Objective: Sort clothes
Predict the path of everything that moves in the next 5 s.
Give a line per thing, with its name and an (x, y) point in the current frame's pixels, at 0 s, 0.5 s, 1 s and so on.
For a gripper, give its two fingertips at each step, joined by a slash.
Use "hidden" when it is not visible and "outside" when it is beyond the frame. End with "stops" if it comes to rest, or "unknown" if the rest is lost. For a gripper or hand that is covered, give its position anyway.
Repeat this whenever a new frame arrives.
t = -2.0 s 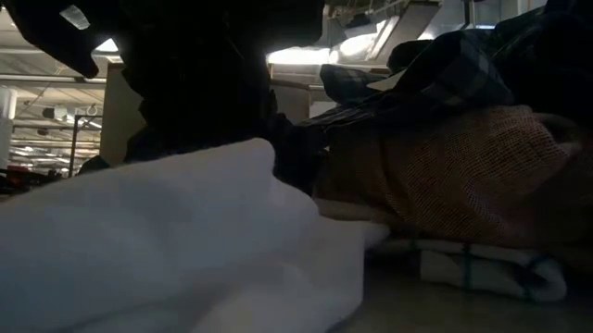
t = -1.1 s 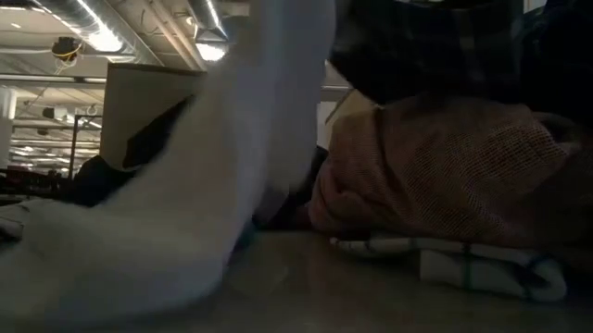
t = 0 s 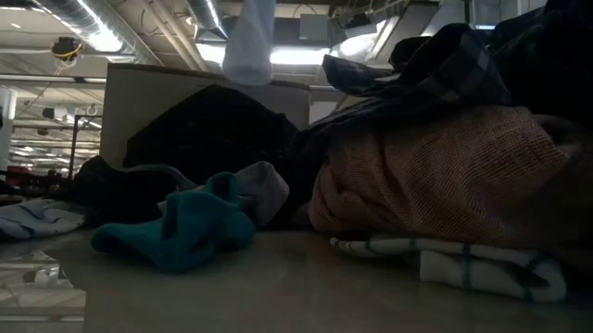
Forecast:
white sock: (250, 37) (233, 39) (209, 68) hidden hidden hidden hidden hidden hidden hidden hidden
white striped sock: (35, 218) (35, 218) (35, 218) (35, 218) (35, 218) (35, 218) (35, 218) (35, 218) (34, 218) (40, 187) (108, 86)
robot's left gripper: outside (226, 3)/(227, 4) (209, 56)/(210, 56) (210, 61)/(217, 64) (220, 30)/(225, 21) (161, 45)/(160, 28) (47, 129)/(49, 118) (26, 200)/(30, 198) (32, 224)/(33, 224) outside (92, 13)/(91, 12)

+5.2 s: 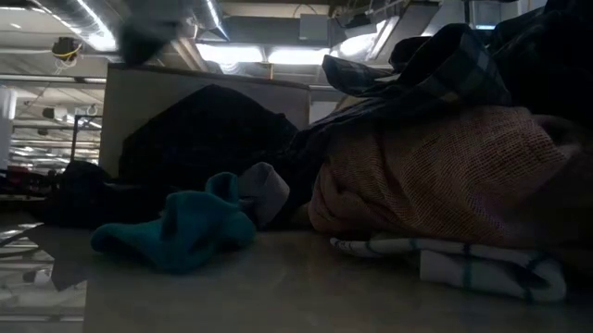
white striped sock: (150, 32) (295, 20) (284, 43) (262, 67) hidden hidden hidden hidden hidden hidden hidden
white sock with green stripes: (465, 265) (465, 265) (465, 265) (465, 265) (465, 265) (465, 265) (465, 265) (465, 265) (466, 266) (467, 267) (445, 265)
robot's left gripper: outside outside (276, 29)/(276, 28) (250, 66)/(251, 66) (247, 57)/(255, 57) (276, 13)/(277, 2) (260, 93)/(259, 82) (295, 186)/(299, 187) (367, 228)/(384, 237) (366, 254)/(384, 269) (354, 277)/(355, 279)

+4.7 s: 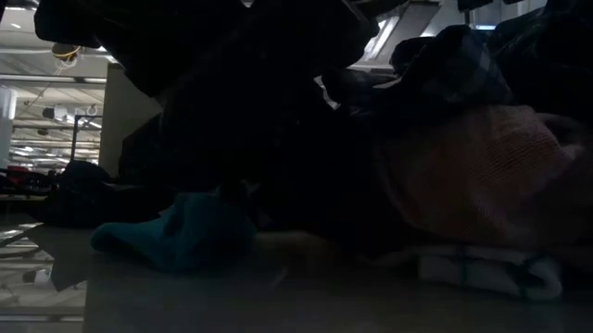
white sock with green stripes: (467, 267) (407, 247) (284, 150) (271, 35) (278, 44) (235, 67) hidden hidden hidden hidden hidden
dark navy garment: (195, 166) (195, 166) (195, 166) (195, 166) (195, 166) (195, 166) (195, 166) (195, 166) (195, 166) (192, 171) (192, 178)
gray sock: (248, 196) hidden hidden (248, 196) (248, 196) (248, 196) (248, 196) (248, 196) (248, 196) (252, 199) (263, 206)
teal sock: (183, 231) (175, 231) (171, 229) (176, 229) stops
plaid shirt: (423, 86) (419, 85) (418, 78) (406, 70) (411, 93) stops
pink woven garment: (458, 178) (454, 180) (452, 184) (450, 191) stops
robot's left gripper: (364, 274)/(372, 283) (311, 238)/(311, 239) (285, 54)/(285, 54) outside outside (234, 54)/(235, 55) (238, 78)/(242, 79) (268, 27)/(272, 17) (281, 56)/(279, 49) (253, 157)/(252, 166) (254, 216)/(252, 231)
robot's right gripper: outside outside outside outside outside (430, 17)/(429, 18) (430, 17)/(429, 17) (430, 17)/(429, 17) (430, 17)/(429, 17) (437, 26)/(430, 29) (445, 22)/(426, 30)

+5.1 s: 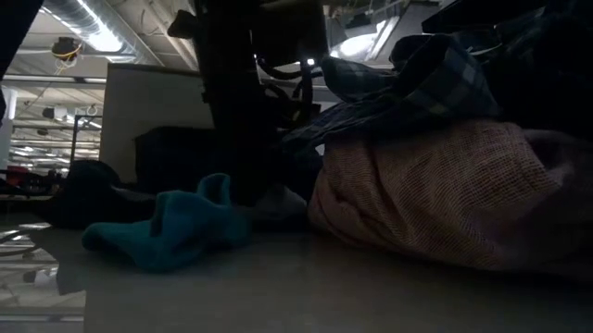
dark navy garment: (193, 180) (190, 178) (193, 169) (227, 130) (308, 73) (319, 49) (324, 28) (373, 50) (385, 69) (382, 96) (382, 109)
gray sock: (267, 207) (270, 205) (267, 201) (267, 201) (308, 134) (315, 87) (320, 42) hidden hidden hidden hidden
robot's left gripper: (255, 224)/(253, 239) (262, 218)/(261, 219) (277, 138)/(277, 138) (296, 30)/(296, 29) outside outside outside outside (386, 10)/(387, 9) (380, 64)/(381, 64) (365, 47)/(372, 45)

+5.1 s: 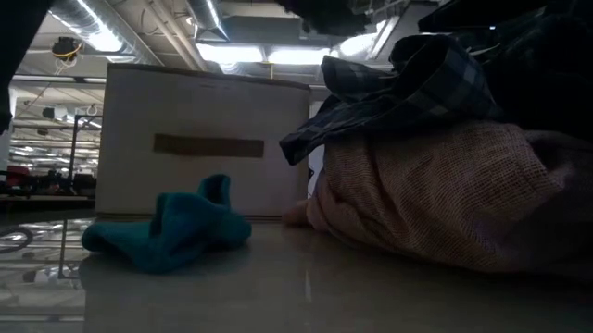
robot's left gripper: (358, 34)/(366, 32) (335, 72)/(338, 70) (328, 100)/(332, 102) (339, 98)/(339, 98) (349, 74)/(349, 74) (342, 72)/(343, 72) (328, 93)/(334, 93) (334, 102)/(340, 103) (332, 91)/(332, 92) (373, 46)/(374, 46) (370, 70)/(372, 71)

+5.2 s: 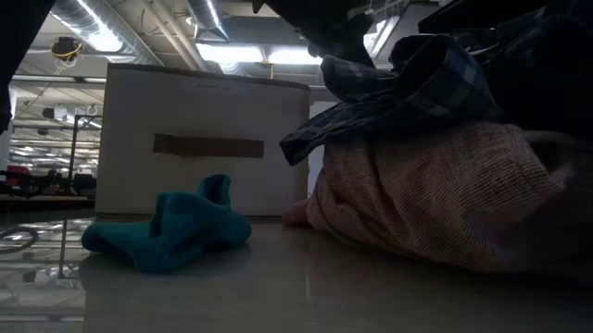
teal sock: (176, 229) (176, 229) (176, 229) (176, 229) (176, 229) (176, 230) (176, 234) (178, 235) (197, 200) (251, 79) (339, 4)
plaid shirt: (411, 93) (411, 93) (411, 93) (411, 93) (411, 93) (412, 94) (413, 100) stops
robot's left gripper: (367, 71)/(373, 72) (346, 22)/(352, 18) (291, 54)/(290, 45) (231, 85)/(219, 73) (218, 118)/(210, 113) (135, 113)/(118, 103) (87, 106)/(62, 95) (74, 105)/(44, 94) (74, 114)/(45, 105) (75, 117)/(46, 111) (75, 118)/(47, 113)
robot's right gripper: (438, 27)/(423, 31) (438, 28)/(423, 32) (435, 16)/(421, 23) outside outside outside/(248, 8) (198, 118)/(204, 125) (202, 234)/(217, 228) (210, 194)/(212, 194) (267, 46)/(267, 46) outside

